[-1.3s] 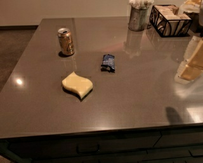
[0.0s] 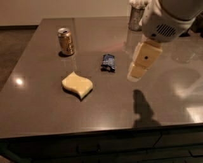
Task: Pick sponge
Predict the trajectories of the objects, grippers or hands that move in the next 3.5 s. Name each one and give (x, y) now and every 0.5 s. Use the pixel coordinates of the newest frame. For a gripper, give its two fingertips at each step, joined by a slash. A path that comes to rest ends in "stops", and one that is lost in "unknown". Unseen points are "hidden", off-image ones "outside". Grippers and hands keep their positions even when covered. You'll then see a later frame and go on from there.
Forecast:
yellow sponge: (77, 85) (77, 85) (77, 85) (77, 85) (77, 85) (77, 85) (77, 85) (77, 79)
robot gripper: (132, 79)/(135, 60) (111, 85)/(115, 66) (96, 91)/(101, 71) (89, 95)/(94, 75) (81, 100)/(87, 79) (78, 102)/(83, 82) (77, 98)/(80, 86) (80, 91)/(82, 81)

